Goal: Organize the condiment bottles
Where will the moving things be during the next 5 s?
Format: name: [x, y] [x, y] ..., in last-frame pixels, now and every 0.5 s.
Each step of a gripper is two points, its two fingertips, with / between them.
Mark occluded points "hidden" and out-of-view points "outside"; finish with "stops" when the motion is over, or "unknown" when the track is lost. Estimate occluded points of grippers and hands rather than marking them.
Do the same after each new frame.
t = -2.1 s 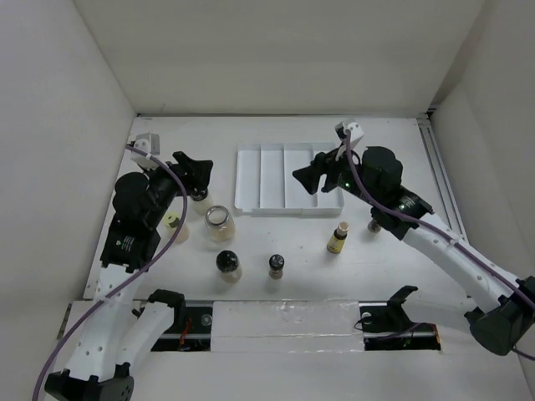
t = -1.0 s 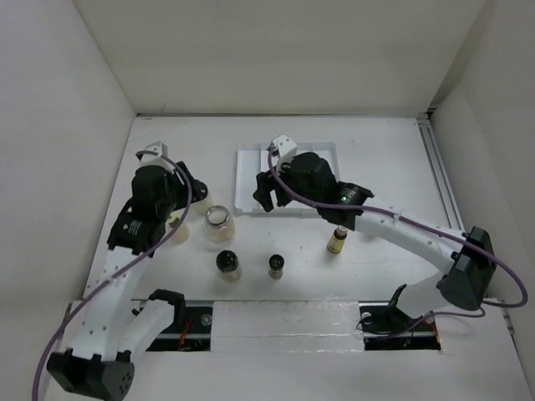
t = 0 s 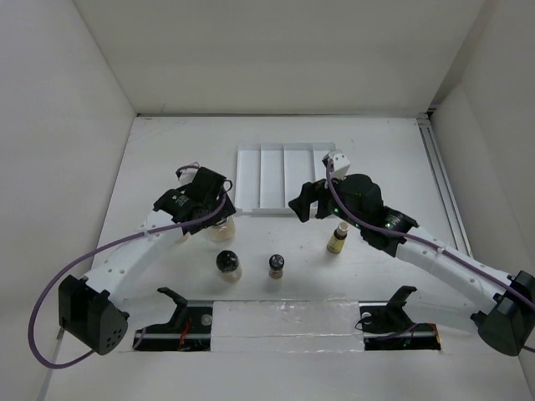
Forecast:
wide glass jar: [219, 223] [219, 223] [219, 223] [219, 224] [221, 219] [243, 187] [270, 160] [292, 149] [301, 152] [299, 157] [299, 158]
robot's left gripper: [205, 222]/[227, 211] [206, 226]/[228, 216] [205, 217]/[225, 208] [206, 219]/[225, 211] [204, 214]/[223, 207] [228, 178]/[248, 175] [263, 146]/[281, 146] [284, 135]/[301, 134] [298, 146]/[315, 143] [288, 150]/[305, 147] [286, 148]/[307, 145]
robot's right gripper: [289, 201]/[312, 191] [284, 207]/[306, 195] [280, 210]/[302, 197] [281, 209]/[303, 197] [282, 207]/[304, 195] [284, 207]/[307, 195] [308, 193]/[332, 186] [324, 184]/[348, 182] stops

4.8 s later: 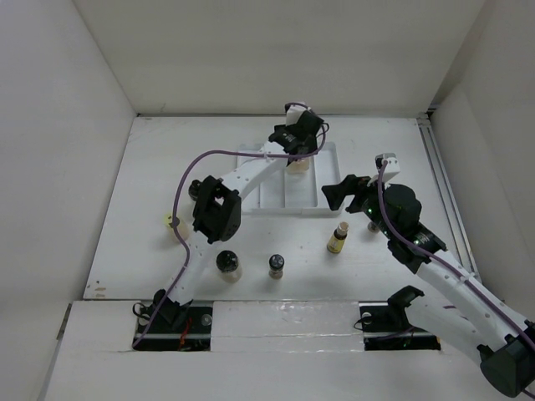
black-capped bottle of white powder: [201, 197] [201, 197] [201, 197] [201, 197] [201, 197] [202, 197] [233, 163] [245, 154] stops
robot's left gripper: [287, 150]/[305, 147] [290, 145]/[314, 142] [251, 94]/[279, 87] [158, 174]/[179, 162] [145, 187]/[166, 176] [148, 186]/[169, 175] [155, 185]/[178, 176] [158, 184]/[181, 175] [160, 183]/[184, 174] stops
robot's right gripper: [323, 185]/[347, 183] [324, 185]/[345, 183] [299, 194]/[304, 192] [219, 191]/[236, 180] [191, 189]/[206, 178] [191, 181]/[197, 177] [227, 143]/[235, 141] [249, 140]/[256, 139] [244, 135]/[253, 134] [241, 141]/[261, 135] [221, 253]/[233, 233]

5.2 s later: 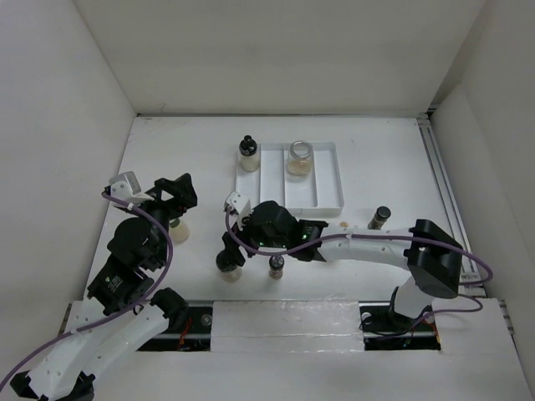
black-capped bottle of brown seasoning: [228, 266] [227, 266] [224, 262] [223, 257] [237, 201] [243, 186] [247, 181] [247, 185] stops
robot's left gripper: [163, 183]/[187, 173] [163, 183]/[187, 173] [163, 183]/[188, 173] [165, 183]/[190, 173] [166, 182]/[191, 173] [167, 182]/[191, 173] [169, 182]/[194, 173] [169, 182]/[194, 173] stops
robot's right gripper: [221, 253]/[233, 234] [219, 259]/[229, 241] [218, 252]/[224, 243] [219, 245]/[224, 239] [235, 190]/[241, 185] [241, 171]/[248, 168] [247, 169]/[254, 166] [239, 172]/[262, 163] [328, 188]/[346, 189] [337, 217]/[354, 219] [338, 223]/[349, 224]

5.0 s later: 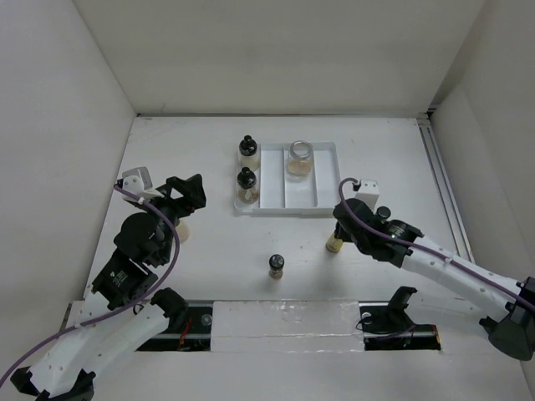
yellow-label sauce bottle: [337, 237] [295, 178] [275, 143] [273, 140] stops
yellow-capped shaker: [176, 227] [176, 227] [176, 227] [176, 227] [176, 227] [176, 227] [176, 227] [176, 227] [177, 223] [216, 171] [299, 146]
robot's left gripper: [173, 181]/[198, 174] [175, 181]/[200, 174] [179, 181]/[204, 174] [181, 181]/[207, 175] [183, 182]/[209, 175] [138, 189]/[159, 176] [128, 194]/[147, 181] [132, 192]/[151, 180] [138, 190]/[158, 179] [144, 187]/[165, 177] [196, 183]/[222, 179]
robot's right gripper: [338, 223]/[349, 224] [298, 165]/[308, 164] [273, 132]/[282, 129] [268, 134]/[277, 132] [261, 130]/[281, 125] [210, 154]/[224, 138] [178, 231]/[188, 210] [167, 230]/[177, 208] [167, 225]/[175, 212] [224, 123]/[239, 114] [320, 117]/[336, 118]

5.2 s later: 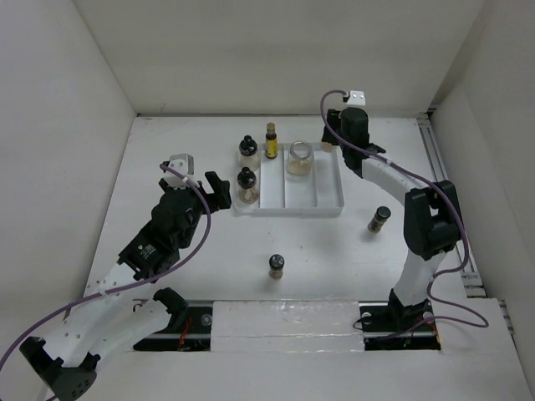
yellow-capped shaker: [329, 137] [325, 151] stops
small black-lidded spice jar: [276, 266] [276, 266] [276, 266] [276, 266] [276, 266] [276, 264] [292, 234] [326, 175] [326, 167] stops
robot's right gripper: [326, 127]/[341, 128] [322, 142]/[336, 143] [320, 138]/[339, 140] [292, 179]/[300, 175] [269, 271]/[284, 249] [272, 268]/[285, 252] [277, 239]/[288, 230] [332, 164]/[346, 164] [325, 164]/[338, 164] [322, 156]/[343, 157] [383, 190]/[406, 203]

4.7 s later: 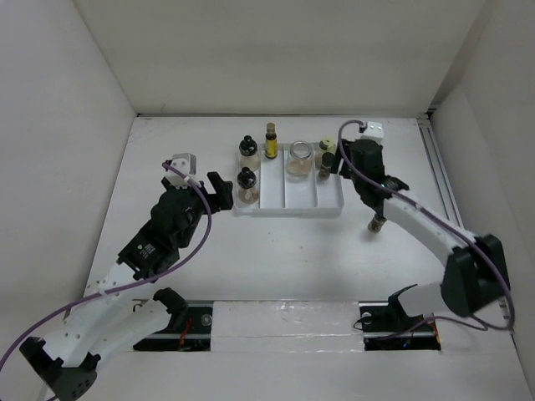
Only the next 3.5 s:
small black-lidded spice jar: [379, 219] [379, 219] [376, 218] [370, 208] [328, 190] stops
robot's right gripper: [337, 157]/[360, 161] [385, 195]/[408, 209] [374, 204]/[389, 213] [369, 194]/[381, 200] [324, 178]/[337, 179] [324, 176]/[336, 178] [320, 164]/[347, 167] [362, 168]/[390, 174]

